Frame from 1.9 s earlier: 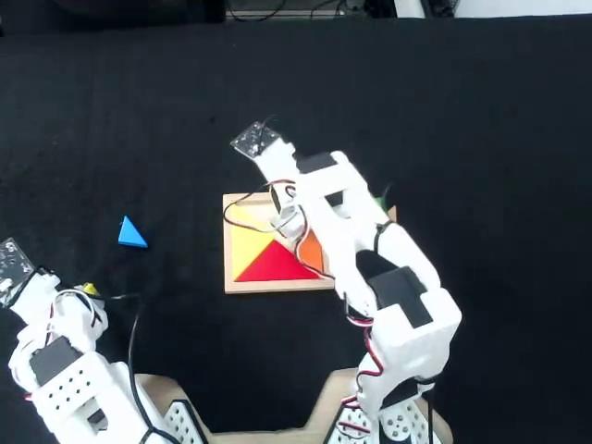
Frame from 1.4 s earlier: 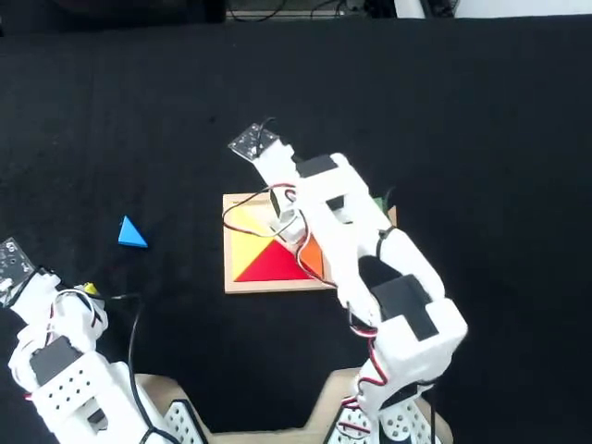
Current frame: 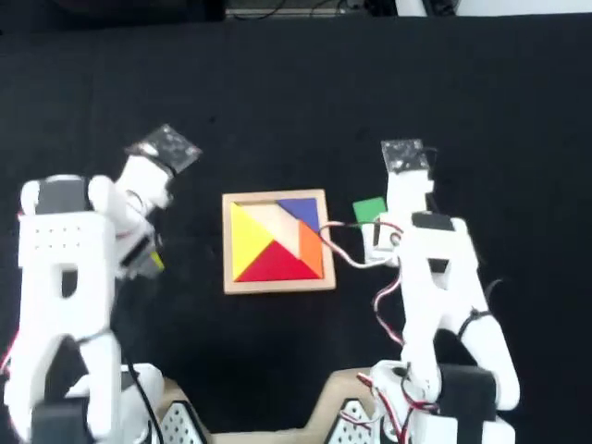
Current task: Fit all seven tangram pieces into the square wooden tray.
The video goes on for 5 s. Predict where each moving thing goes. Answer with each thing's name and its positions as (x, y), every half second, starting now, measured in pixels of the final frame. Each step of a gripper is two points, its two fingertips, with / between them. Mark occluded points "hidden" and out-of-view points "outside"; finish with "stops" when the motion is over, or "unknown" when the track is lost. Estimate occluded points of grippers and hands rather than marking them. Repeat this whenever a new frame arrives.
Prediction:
small blue triangle: hidden (130, 235) (130, 235) (130, 235) (130, 235) (131, 247) (132, 257) (132, 257) (132, 257) (132, 256) (129, 252)
left gripper: (161, 269)/(117, 243) (151, 237)/(107, 241) (150, 231)/(109, 242) (149, 226)/(111, 243) (148, 220)/(113, 244) (139, 227)/(116, 240) (134, 229)/(116, 233) (141, 227)/(109, 218) (136, 265)/(119, 228) (139, 276)/(123, 240) (140, 269)/(125, 237)

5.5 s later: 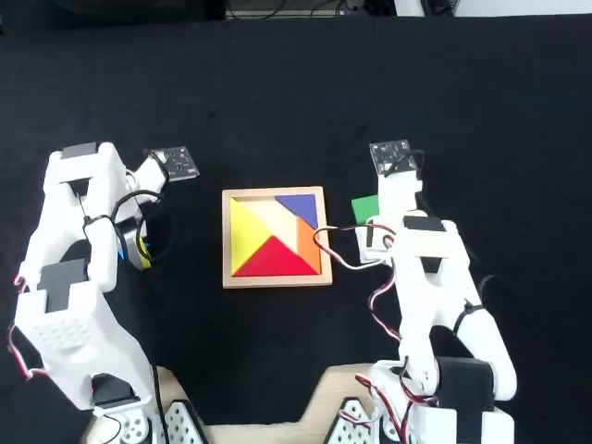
small blue triangle: (127, 249) (116, 241) (115, 241) (115, 241) (115, 241) (114, 239) (111, 233) (109, 230) (109, 230) (110, 228) (116, 223)
left gripper: (147, 267)/(127, 234) (141, 237)/(122, 223) (125, 252)/(103, 231) (126, 260)/(99, 236) (130, 259)/(104, 230) (123, 262)/(101, 229) (119, 252)/(100, 226) (119, 247)/(99, 224) (121, 248)/(98, 221) (119, 248)/(100, 222) (119, 240)/(104, 218)

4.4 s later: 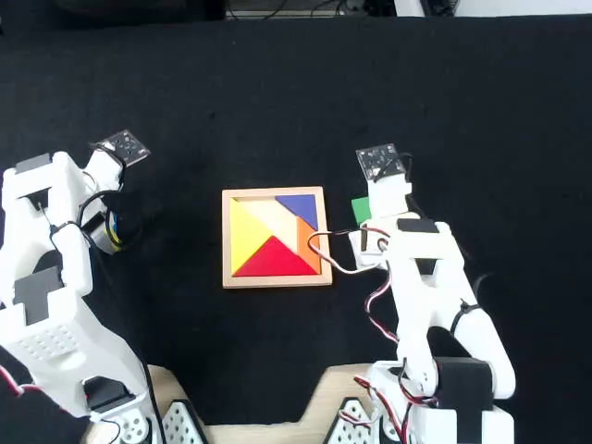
small blue triangle: (109, 228) (115, 224) (120, 220) hidden hidden hidden hidden hidden hidden (259, 204) (259, 204)
left gripper: (118, 250)/(99, 223) (119, 241)/(103, 219) (120, 233)/(108, 215) (181, 226)/(171, 208) (222, 225)/(216, 207) (243, 226)/(240, 206) (255, 224)/(254, 203) (252, 220)/(251, 199) (251, 221)/(250, 197) (253, 225)/(250, 196) (256, 224)/(249, 195)
right gripper: (363, 253)/(396, 246) (363, 253)/(396, 246) (363, 253)/(396, 246) (385, 249)/(418, 249) (400, 247)/(433, 251) (406, 246)/(439, 252) stops

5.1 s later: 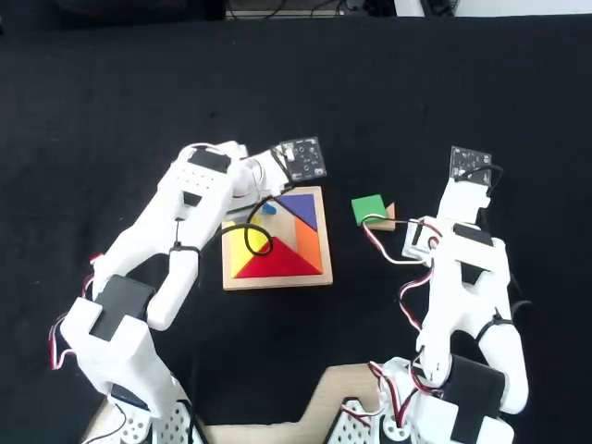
left gripper: (256, 224)/(249, 195) (263, 235)/(254, 201) (263, 212)/(253, 187) (264, 190)/(253, 174) (257, 208)/(248, 187) (269, 219)/(259, 195) (268, 214)/(256, 194) (264, 210)/(251, 192) (227, 217)/(202, 211) (182, 235)/(147, 240) (154, 274)/(126, 278)
right gripper: (408, 246)/(440, 253) (408, 246)/(440, 253) (408, 246)/(440, 253) (408, 246)/(440, 253) (408, 246)/(440, 253) (408, 246)/(440, 253) (408, 246)/(440, 253) (408, 246)/(440, 253) (411, 243)/(444, 249) (406, 239)/(439, 242) (370, 232)/(404, 223)

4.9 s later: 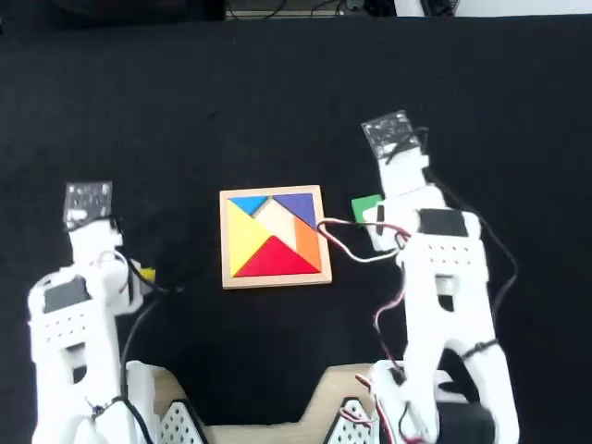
green square: (369, 210) hidden hidden (369, 210) (371, 208) (374, 206) (378, 203) hidden hidden hidden (269, 216)
right gripper: (376, 235)/(410, 227) (346, 219)/(381, 210) (350, 215)/(385, 206) (354, 213)/(389, 204) (356, 211)/(391, 202) (360, 209)/(392, 200) (364, 207)/(394, 197) (342, 212)/(370, 200) (303, 223)/(330, 206) (265, 233)/(289, 212) (260, 228)/(284, 206)

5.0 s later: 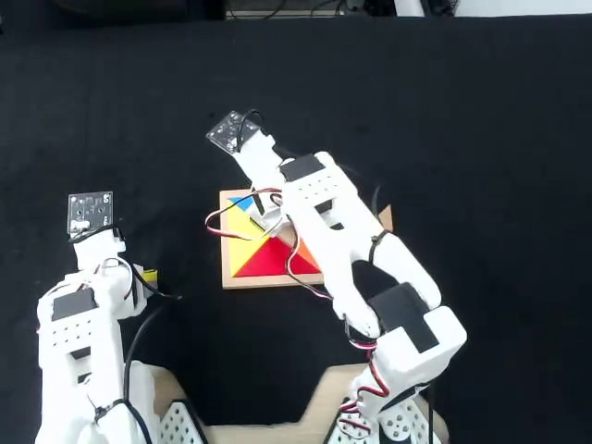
right gripper: (260, 228)/(284, 206) (260, 228)/(283, 206) (260, 228)/(282, 205) (265, 231)/(286, 208) (270, 235)/(289, 210) (276, 239)/(292, 213) (275, 240)/(292, 215) (275, 241)/(291, 217) (279, 243)/(296, 220) (286, 243)/(303, 220) (286, 237)/(304, 214)

